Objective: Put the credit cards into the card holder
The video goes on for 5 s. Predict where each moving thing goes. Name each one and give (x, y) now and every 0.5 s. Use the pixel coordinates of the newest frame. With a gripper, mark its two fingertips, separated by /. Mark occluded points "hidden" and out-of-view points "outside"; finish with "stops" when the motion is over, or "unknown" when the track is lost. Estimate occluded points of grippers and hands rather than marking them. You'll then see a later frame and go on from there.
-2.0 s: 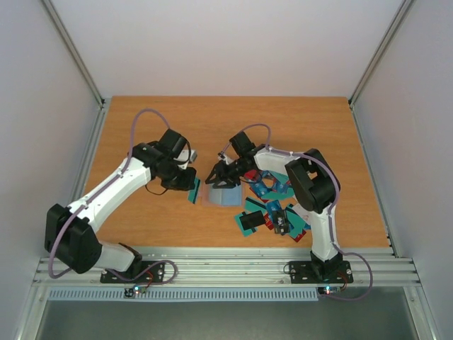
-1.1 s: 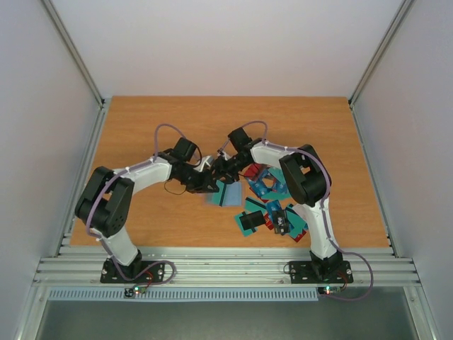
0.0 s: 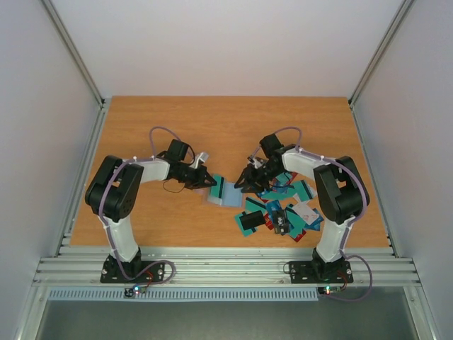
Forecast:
teal card with black stripe: (217, 186) (217, 190) (218, 191) (219, 190) (221, 190) (222, 193) (225, 193) (225, 193) (223, 193) (217, 195) (208, 198)
pink card holder with clear sleeves: (223, 194) (223, 194) (222, 194) (221, 194) (220, 193) (220, 193) (219, 194) (218, 194) (216, 195) (210, 197) (202, 201)
robot's left gripper: (215, 184)/(215, 183) (215, 187)/(215, 187) (217, 189)/(217, 189) (218, 187)/(218, 187) (219, 188)/(219, 188) (220, 191)/(220, 191) (222, 192)/(222, 192) (222, 193)/(227, 190) (219, 195)/(228, 191) (213, 195)/(229, 188) (202, 199)/(225, 191)
robot's right gripper: (235, 187)/(241, 191) (242, 196)/(248, 199) (240, 196)/(245, 199) (239, 195)/(244, 199) (239, 195)/(243, 198) (238, 194)/(242, 197) (239, 194)/(241, 196) (238, 194)/(240, 195) stops

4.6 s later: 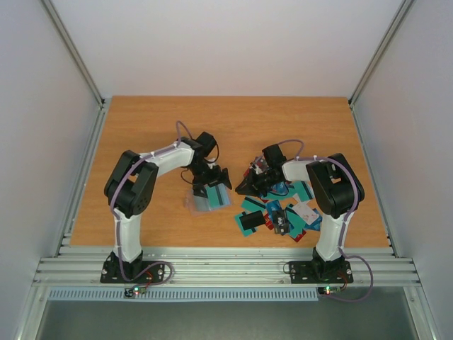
teal card with black stripe: (215, 195) (207, 198) (207, 199) (211, 197) (216, 195) stops
pink card holder with clear sleeves: (209, 198) (201, 201) (200, 201) (203, 200) (208, 197) (208, 195) stops
robot's left gripper: (209, 197)/(230, 188) (199, 201)/(222, 193) (194, 204)/(217, 199) (204, 202)/(224, 197) (211, 197)/(230, 191) (210, 197)/(228, 193) (204, 197)/(212, 197) (206, 200)/(208, 200) stops
robot's right gripper: (236, 191)/(238, 193) (235, 193)/(236, 195) (231, 199)/(233, 200) (231, 201)/(232, 202) (231, 201)/(232, 201) (234, 200)/(237, 201) (230, 194)/(237, 198) (225, 189)/(230, 193) (223, 190)/(227, 194) stops

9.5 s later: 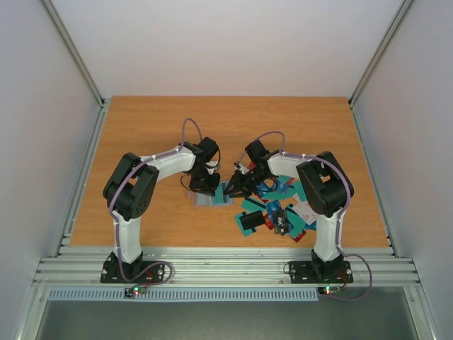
teal card with black stripe: (219, 193) (216, 192) (213, 191) (213, 191) (213, 192) (214, 190) (213, 189) (210, 189) (202, 190) stops
robot's left gripper: (214, 196)/(214, 196) (214, 195)/(214, 195) (212, 191)/(212, 191) (201, 184)/(202, 184) (204, 194)/(204, 194) (206, 192)/(206, 192) (209, 192)/(209, 192) (206, 187)/(206, 187) (186, 183)/(186, 183) (177, 178)/(179, 178) (217, 191)/(220, 192)
robot's right gripper: (224, 194)/(229, 196) (222, 192)/(226, 195) (217, 188)/(221, 191) (215, 187)/(219, 190) (217, 190)/(223, 192) (217, 189)/(223, 191) (212, 188)/(218, 190) (210, 183)/(215, 185) (196, 183)/(201, 185) (196, 166)/(203, 168) (252, 185)/(264, 190)

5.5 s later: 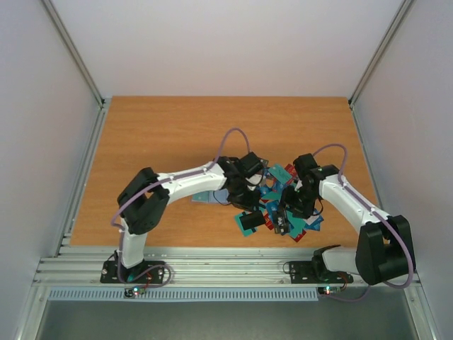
black patterned card: (280, 222) (280, 222) (280, 222) (281, 224) (281, 227) (281, 227) (280, 227) (280, 228) (281, 229) (275, 219) (262, 201)
robot's left gripper: (252, 210)/(257, 212) (260, 217)/(266, 217) (242, 206)/(248, 206) (230, 205)/(236, 205) (227, 205)/(233, 205) (226, 206)/(232, 207) (226, 206)/(232, 207) (227, 206)/(233, 207) (227, 208)/(233, 209) (226, 204)/(231, 205) (214, 181)/(220, 181)
robot's right gripper: (279, 208)/(293, 215) (278, 218)/(296, 225) (271, 218)/(295, 221) (273, 225)/(296, 226) (271, 232)/(288, 235) (270, 232)/(288, 235) (272, 230)/(293, 233) (269, 234)/(287, 238) (270, 235)/(285, 240) (269, 229)/(283, 233) (253, 206)/(266, 210)

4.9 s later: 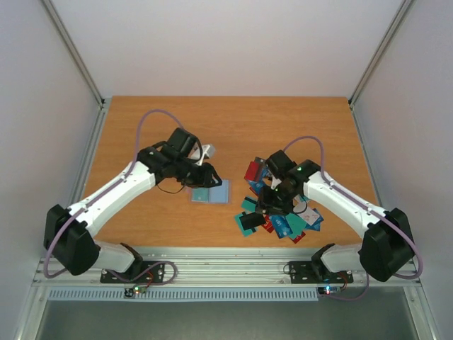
black patterned card: (264, 203) (243, 184) (236, 180) (231, 176) (226, 173) (219, 172) (211, 174) (203, 178) (203, 180) stops
robot's left gripper: (215, 183)/(221, 183) (222, 174)/(227, 172) (228, 175)/(233, 173) (229, 177)/(232, 176) (229, 177)/(230, 177) (211, 182)/(212, 182) (201, 184)/(201, 184) (200, 178)/(200, 178) (201, 181)/(201, 181) stops
robot's right gripper: (256, 209)/(269, 213) (236, 194)/(247, 196) (230, 190)/(239, 192) (227, 187)/(236, 189) (224, 185)/(239, 189) (225, 182)/(245, 186) (220, 183)/(235, 188) (224, 183)/(236, 190) (224, 186)/(234, 193) stops

